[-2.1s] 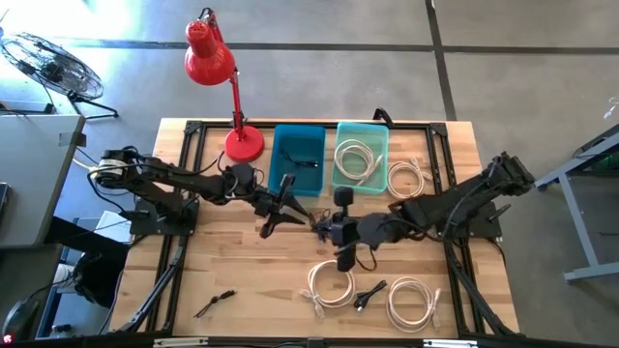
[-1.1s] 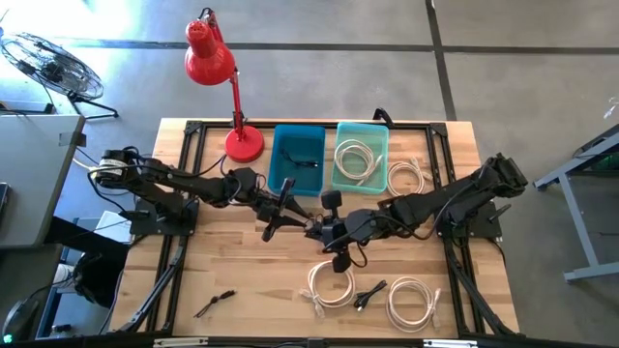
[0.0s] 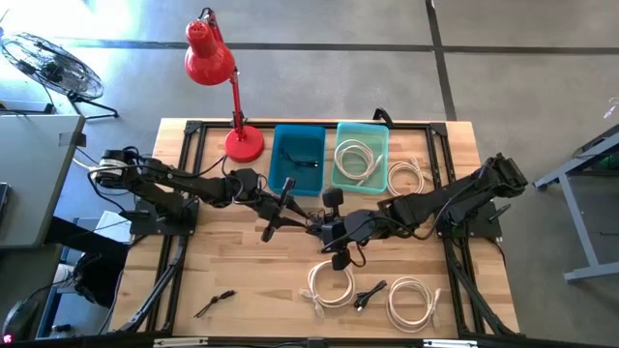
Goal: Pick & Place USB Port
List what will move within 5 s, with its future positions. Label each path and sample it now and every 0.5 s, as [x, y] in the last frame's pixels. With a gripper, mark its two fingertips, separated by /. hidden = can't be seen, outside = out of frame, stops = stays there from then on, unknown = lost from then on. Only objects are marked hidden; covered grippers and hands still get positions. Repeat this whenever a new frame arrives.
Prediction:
robot's left gripper: [310, 219]/[307, 226] [315, 197]/[314, 205] [315, 200]/[314, 207] [313, 209]/[311, 216] [311, 216]/[308, 223] [314, 207]/[312, 214] [313, 200]/[312, 207] [312, 202]/[310, 209] [314, 199]/[310, 217] [316, 210]/[309, 228] [319, 213]/[312, 231]

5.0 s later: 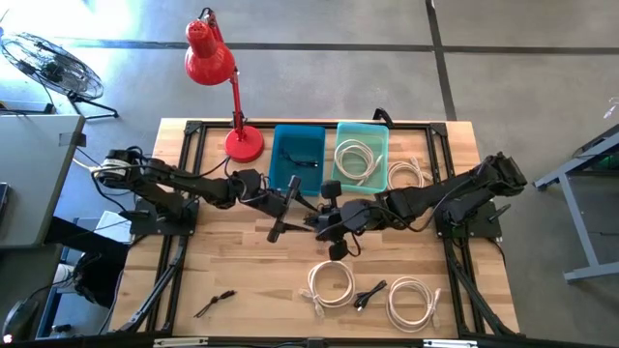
black bundled USB cable: [312, 215] [309, 212] [306, 209] [306, 206] [302, 192] [294, 177] [287, 170] [282, 169] [279, 170] hidden hidden
robot's left gripper: [319, 213]/[312, 231] [320, 205]/[315, 223] [320, 204]/[317, 218] [318, 202]/[318, 205] [310, 185]/[309, 187] [306, 168]/[306, 171] [301, 166]/[300, 168] [298, 148]/[297, 162] [303, 162]/[300, 177] [313, 179]/[307, 194] [315, 181]/[308, 197]
robot's right gripper: [305, 223]/[305, 223] [303, 219]/[302, 218] [301, 215]/[301, 214] [304, 218]/[302, 209] [354, 180]/[361, 171] [368, 167]/[377, 158] [363, 172]/[370, 163] [365, 175]/[371, 167] [371, 169]/[376, 160] [397, 153]/[404, 146] [409, 155]/[417, 148]

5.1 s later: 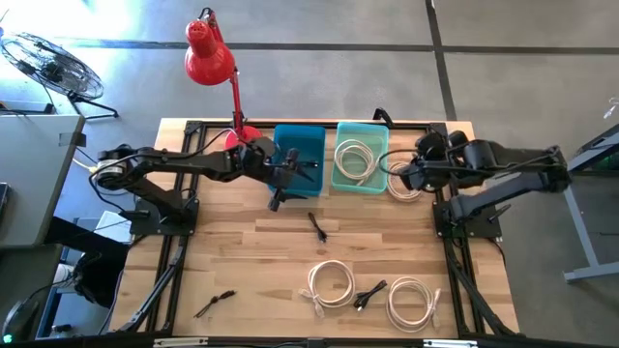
robot's left gripper: [314, 182]/[308, 197] [313, 185]/[306, 201] [313, 186]/[306, 202] [313, 186]/[306, 202] [311, 188]/[304, 203] [311, 188]/[303, 203] [311, 188]/[303, 203] [311, 188]/[304, 203] [309, 188]/[302, 203] stops
robot's right gripper: [414, 154]/[422, 148] [407, 171]/[414, 165] [403, 196]/[408, 189] [395, 200]/[403, 191] [399, 203]/[408, 192] [399, 204]/[408, 194] [401, 205]/[409, 194] [402, 203]/[409, 193] [404, 204]/[405, 201] [408, 201]/[408, 201] [411, 195]/[412, 194]

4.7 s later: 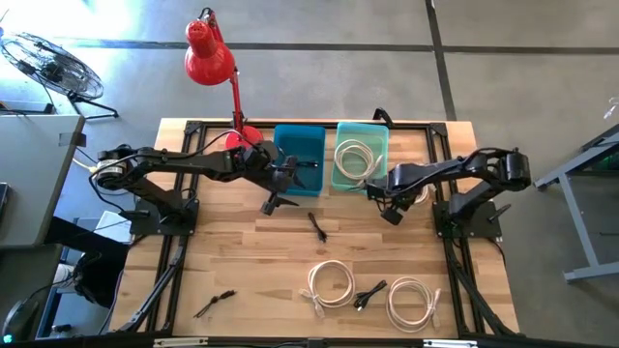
coiled white cable: [410, 183] [397, 163] [364, 146] [357, 153] [356, 160] stops
robot's left gripper: [307, 190]/[300, 205] [305, 189]/[298, 204] [303, 182]/[298, 197] [301, 182]/[297, 197] [299, 181]/[294, 197] [293, 185]/[288, 199] [294, 189]/[289, 203] [295, 203]/[288, 218] [295, 205]/[289, 220] [299, 218]/[292, 234] [299, 225]/[290, 240]
robot's right gripper: [408, 201]/[408, 201] [400, 184]/[400, 184] [357, 164]/[357, 163] [353, 173]/[353, 172] [352, 176]/[357, 166] [369, 204]/[372, 193] [376, 243]/[375, 229] [378, 281]/[376, 267] [382, 298]/[381, 284] stops

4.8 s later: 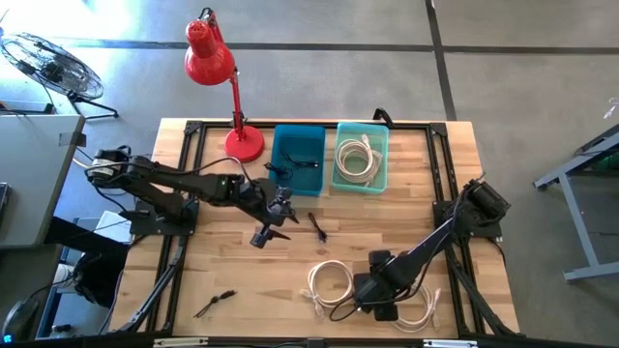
black bundled USB cable: hidden hidden hidden [349, 259] [332, 230] [310, 215] [306, 212] [307, 212] [307, 205] [305, 187] [304, 169]
coiled white cable: [330, 286] [327, 282] [324, 279] stops
robot's left gripper: [299, 224]/[291, 239] [299, 225]/[291, 240] [301, 224]/[294, 239] [310, 219]/[303, 235] [319, 215]/[312, 233] [321, 211]/[315, 227] [321, 193]/[319, 210] [320, 213]/[314, 230] [319, 214]/[317, 221] [320, 205]/[319, 210] [310, 169]/[309, 173]
robot's right gripper: [379, 298]/[378, 284] [380, 292]/[380, 284] [376, 277]/[376, 276] [361, 257]/[361, 256] [341, 222]/[341, 221] [321, 203]/[321, 202] [321, 206]/[321, 205] [320, 204]/[320, 203] [316, 207]/[316, 206] [335, 200]/[337, 190] [362, 189]/[368, 177]

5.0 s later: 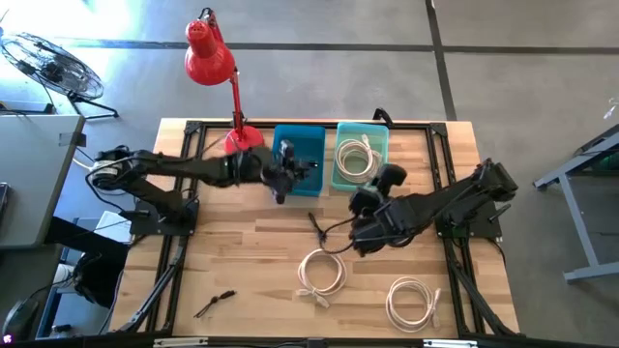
black bundled USB cable: [304, 169] [303, 164] [302, 159] stops
robot's left gripper: [310, 169]/[309, 173] [304, 156]/[303, 161] [305, 160]/[305, 165] [307, 147]/[307, 169] [309, 171]/[302, 195] [309, 198]/[296, 217] [308, 204]/[292, 221] [319, 219]/[297, 228] [330, 220]/[310, 229] [331, 220]/[311, 229] [326, 217]/[316, 223]
robot's right gripper: [362, 189]/[368, 177] [376, 187]/[383, 176] [369, 192]/[375, 181] [369, 194]/[375, 183] [369, 194]/[375, 183] [367, 196]/[373, 184] [367, 200]/[372, 188] [373, 196]/[380, 185] [382, 190]/[390, 179] stops

